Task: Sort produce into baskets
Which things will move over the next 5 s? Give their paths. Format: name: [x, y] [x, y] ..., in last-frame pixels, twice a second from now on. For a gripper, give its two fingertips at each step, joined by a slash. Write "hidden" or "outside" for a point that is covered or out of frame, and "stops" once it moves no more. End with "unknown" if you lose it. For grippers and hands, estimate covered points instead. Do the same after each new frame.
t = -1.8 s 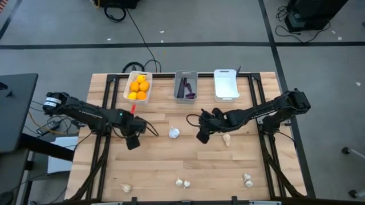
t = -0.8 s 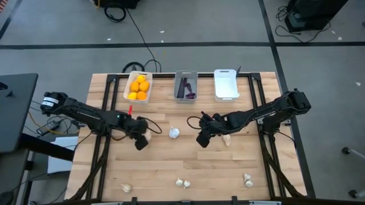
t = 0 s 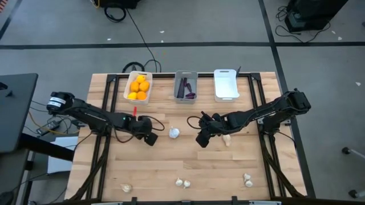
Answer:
large white garlic bulb: [174, 133] [174, 133] [174, 133] [174, 133] [173, 133] [174, 133] [174, 133] [171, 135] [170, 136] [169, 137] [175, 122]
robot's left gripper: [147, 135]/[156, 141] [145, 138]/[153, 142] [159, 140]/[161, 143] [175, 129]/[176, 133] [179, 126]/[179, 132] [179, 124]/[180, 130] [176, 119]/[179, 129] [170, 121]/[173, 130] [172, 131]/[173, 140] [172, 135]/[172, 137] [181, 115]/[182, 116]
robot's right gripper: [198, 134]/[202, 129] [198, 134]/[202, 129] [191, 135]/[194, 130] [180, 132]/[182, 130] [178, 129]/[180, 127] [178, 127]/[179, 127] [182, 120]/[182, 120] [198, 117]/[200, 116] [205, 121]/[208, 118] [205, 122]/[208, 119] [188, 126]/[191, 123]

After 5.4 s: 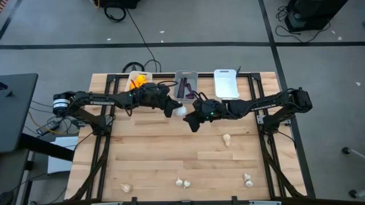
large white garlic bulb: [181, 111] [181, 112] [184, 110] [187, 109] [193, 106] hidden hidden hidden hidden [221, 91] hidden
robot's right gripper: [183, 119]/[186, 116] [183, 120]/[188, 113] [180, 117]/[185, 109] [180, 113]/[184, 109] [190, 111]/[195, 108] [214, 89]/[222, 86] [219, 91]/[230, 86] [216, 104]/[226, 98] [218, 111]/[229, 107] [217, 108]/[228, 106] [220, 110]/[222, 109]

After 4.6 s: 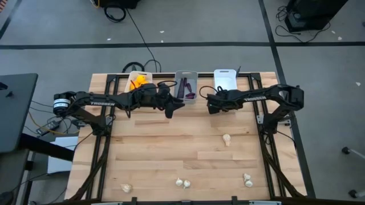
cream garlic bulb: [126, 187] [126, 187] [126, 187] [126, 187] [126, 187] hidden hidden hidden [155, 183] [172, 168] [184, 150]
robot's left gripper: [184, 101]/[185, 104] [183, 103]/[185, 106] [183, 103]/[185, 106] [185, 112]/[186, 114] [153, 155]/[153, 158] [136, 170]/[139, 175] [127, 183]/[128, 192] [127, 187]/[127, 195] [144, 189]/[144, 191] [171, 170]/[171, 172] [185, 151]/[185, 153]
robot's right gripper: [218, 107]/[227, 106] [215, 111]/[217, 110] [223, 86]/[227, 85] [223, 88]/[232, 85] [220, 96]/[228, 92] [214, 104]/[222, 98] [208, 116]/[215, 109] [203, 122]/[210, 114] [194, 131]/[199, 123] [189, 151]/[189, 142] [186, 149]/[186, 139]

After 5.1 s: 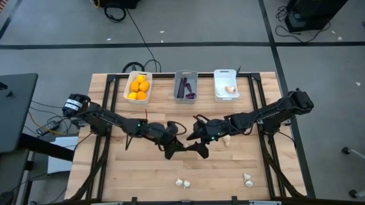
large white garlic bulb: [221, 91] [221, 91] hidden hidden hidden [233, 96] [235, 96] hidden hidden hidden hidden
white plastic basket: [226, 85] [226, 85] [226, 85] [226, 85] [229, 86] [233, 87] [234, 87] [234, 87] stops
robot's left gripper: [186, 149]/[186, 150] [187, 147]/[187, 149] [185, 144]/[187, 147] [179, 133]/[181, 138] [179, 120]/[179, 125] [179, 116]/[180, 121] [184, 108]/[186, 112] [186, 111]/[188, 114] [187, 116]/[190, 119] [191, 128]/[192, 132] [183, 159]/[182, 166]
robot's right gripper: [186, 149]/[187, 140] [188, 147]/[189, 142] [188, 137]/[189, 135] [198, 111]/[200, 110] [218, 91]/[220, 90] [228, 82]/[235, 81] [243, 94]/[250, 92] [237, 106]/[243, 104] [223, 99]/[228, 96] [226, 103]/[230, 100] [224, 108]/[228, 105]

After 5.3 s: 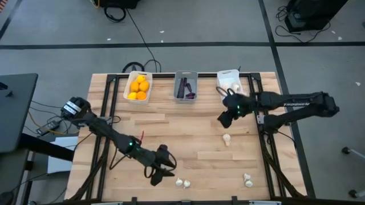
small garlic bulb: [179, 182] [179, 182] [183, 178] [186, 172] [189, 166] [191, 161] [192, 162] [193, 162] [194, 163] [194, 163] hidden
robot's left gripper: [176, 167]/[175, 175] [179, 178]/[177, 186] [179, 177]/[179, 183] [186, 173]/[186, 174] [189, 169]/[189, 175] [192, 162]/[192, 169] [191, 158]/[192, 164] [192, 161]/[192, 164] [193, 163]/[193, 163] [196, 160]/[195, 167] [200, 163]/[199, 167]
robot's right gripper: [218, 119]/[221, 116] [208, 137]/[210, 134] [209, 147]/[211, 145] [210, 148]/[211, 147] [210, 148]/[211, 146] [211, 150]/[211, 147] [211, 150]/[212, 147] [211, 149]/[211, 147] stops

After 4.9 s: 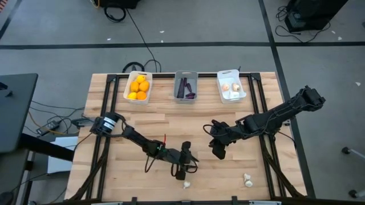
robot's left gripper: [199, 162]/[198, 167] [199, 164]/[199, 164] [208, 139]/[208, 139] [207, 107]/[207, 107] [206, 96]/[206, 96] [205, 92]/[205, 92] [204, 90]/[205, 90] [204, 92]/[205, 92] [202, 93]/[202, 95] [183, 80]/[184, 82] [179, 79]/[180, 81]
robot's right gripper: [209, 146]/[210, 144] [210, 147]/[210, 144] [213, 142]/[215, 139] [208, 122]/[213, 115] [202, 105]/[207, 100] [204, 100]/[204, 100] [210, 94]/[210, 94] [220, 85]/[220, 85] [208, 97]/[211, 92] [199, 98]/[202, 93] [198, 97]/[199, 92]

